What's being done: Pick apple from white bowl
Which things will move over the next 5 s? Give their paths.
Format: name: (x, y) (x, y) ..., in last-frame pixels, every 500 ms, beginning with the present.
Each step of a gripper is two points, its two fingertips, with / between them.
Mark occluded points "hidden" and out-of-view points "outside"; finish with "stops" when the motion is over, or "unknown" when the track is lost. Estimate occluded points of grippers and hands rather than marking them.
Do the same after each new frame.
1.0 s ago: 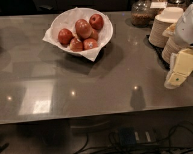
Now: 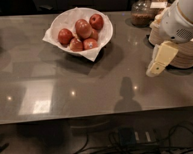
white robot gripper with cream fingers: (150, 75)/(151, 26) (131, 62)/(136, 16) (112, 51)/(121, 8) (99, 47)/(107, 4) (91, 45)/(100, 2) (85, 42)/(93, 9) (81, 37)/(85, 17) (78, 38)/(84, 17) (78, 38)/(84, 18) (78, 38)/(83, 19) (79, 37)/(84, 20)

